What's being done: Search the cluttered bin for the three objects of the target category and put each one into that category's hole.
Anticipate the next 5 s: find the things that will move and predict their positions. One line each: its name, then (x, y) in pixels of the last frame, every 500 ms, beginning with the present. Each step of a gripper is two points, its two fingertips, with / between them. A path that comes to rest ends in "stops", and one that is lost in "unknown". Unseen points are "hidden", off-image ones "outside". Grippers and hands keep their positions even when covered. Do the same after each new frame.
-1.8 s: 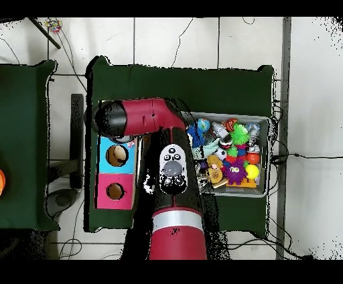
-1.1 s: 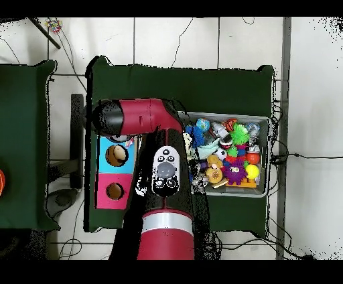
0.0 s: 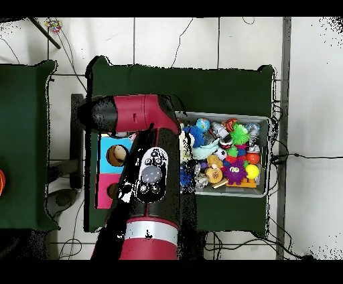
small pink multicolored plush toy: (124, 127) hidden (129, 114) (126, 114) (121, 116) (120, 124) (121, 133) (119, 136) (113, 136) (107, 133) hidden
gripper: (143, 114)/(145, 114) (149, 106)/(151, 107) (149, 102)/(151, 102) (139, 100)/(141, 101) (130, 101)/(133, 101) (130, 109)/(132, 109) (132, 120)/(134, 121) (130, 123)/(132, 124) (121, 127)/(123, 127) (114, 120)/(117, 121) (112, 114)/(115, 115)

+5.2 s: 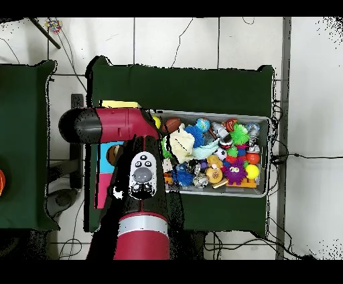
gripper: (113, 114)/(115, 115) (114, 115)/(117, 115) (126, 117)/(128, 118) (126, 117)/(128, 117) (125, 117)/(127, 117) (119, 118)/(128, 120) (119, 118)/(128, 120) (123, 118)/(125, 118) stops

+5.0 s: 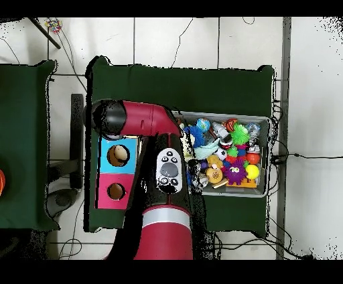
gripper: (125, 120)/(127, 120) (125, 120)/(127, 120) (125, 120)/(126, 120) (120, 120)/(129, 123) (121, 120)/(132, 123) (125, 118)/(136, 122) (120, 122)/(131, 125) (109, 123)/(121, 126) (113, 122)/(113, 122) (114, 123)/(114, 123) (117, 122)/(117, 122)

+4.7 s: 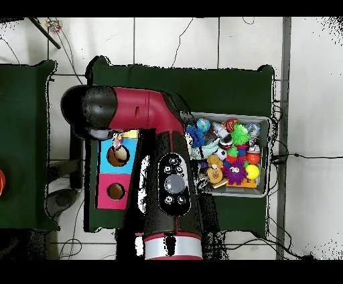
gripper: (114, 124)/(114, 124) (119, 121)/(119, 121) (123, 118)/(123, 118) (125, 120)/(125, 120) (128, 120)/(128, 120) (135, 120)/(135, 120) (140, 122)/(140, 122) (134, 124)/(134, 124) (135, 130)/(135, 130) (138, 127)/(138, 127) (139, 126)/(139, 126)

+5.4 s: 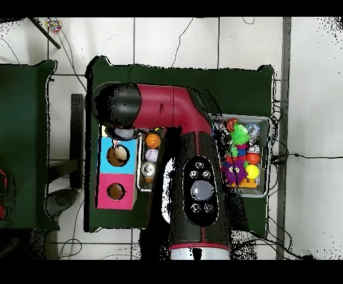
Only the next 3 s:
gripper: (139, 123)/(139, 123) (138, 122)/(138, 122) (136, 125)/(136, 125) (134, 127)/(134, 127) (127, 126)/(127, 126) (125, 123)/(125, 123) (122, 125)/(122, 125)

